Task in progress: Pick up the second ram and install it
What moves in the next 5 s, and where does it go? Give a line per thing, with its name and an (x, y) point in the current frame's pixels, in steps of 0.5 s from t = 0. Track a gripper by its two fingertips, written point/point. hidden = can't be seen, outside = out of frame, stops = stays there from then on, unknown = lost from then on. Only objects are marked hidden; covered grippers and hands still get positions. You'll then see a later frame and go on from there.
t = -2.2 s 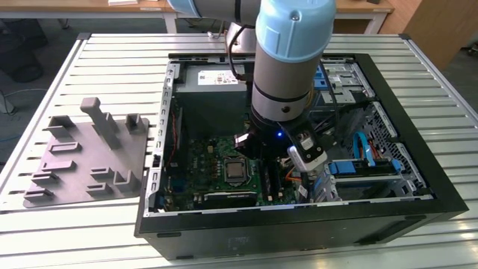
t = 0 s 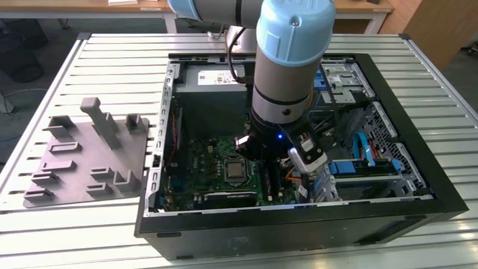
gripper: (269, 168)/(267, 168) (269, 168)/(267, 168) (269, 168)/(267, 168) (269, 168)/(267, 168) (269, 169)/(268, 169) (270, 169)/(268, 169) (270, 169)/(268, 169) (272, 169)/(266, 170) (272, 166)/(267, 166) (274, 160)/(268, 161) (273, 154)/(271, 154)

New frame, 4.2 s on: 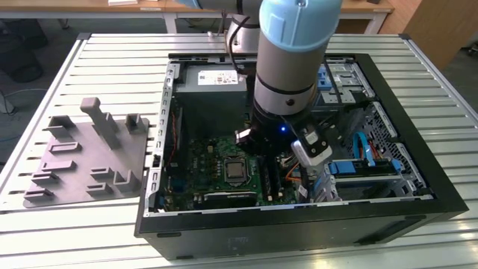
gripper: (273, 164)/(267, 164) (274, 157)/(268, 158) (272, 152)/(272, 152) (273, 150)/(273, 150) (273, 150)/(273, 150) (273, 150)/(273, 150) (273, 150)/(273, 150) (272, 149)/(272, 149) (271, 145)/(271, 145) (270, 142)/(270, 142) (266, 140)/(266, 140)

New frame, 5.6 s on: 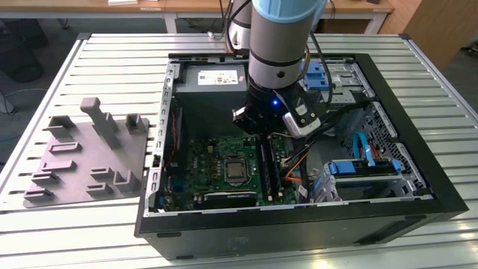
gripper: (265, 143)/(265, 143) (265, 143)/(265, 143) (265, 142)/(265, 142) (264, 143)/(264, 143) (265, 143)/(265, 143) (265, 143)/(265, 143) (267, 151)/(267, 151) (268, 160)/(268, 160) (270, 170)/(270, 170) (271, 179)/(271, 179) (272, 188)/(272, 188)

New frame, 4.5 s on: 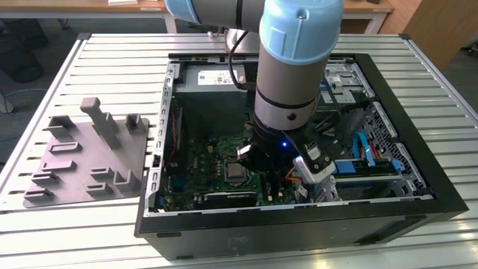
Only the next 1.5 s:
gripper: (271, 179)/(271, 179) (272, 188)/(272, 188) stops

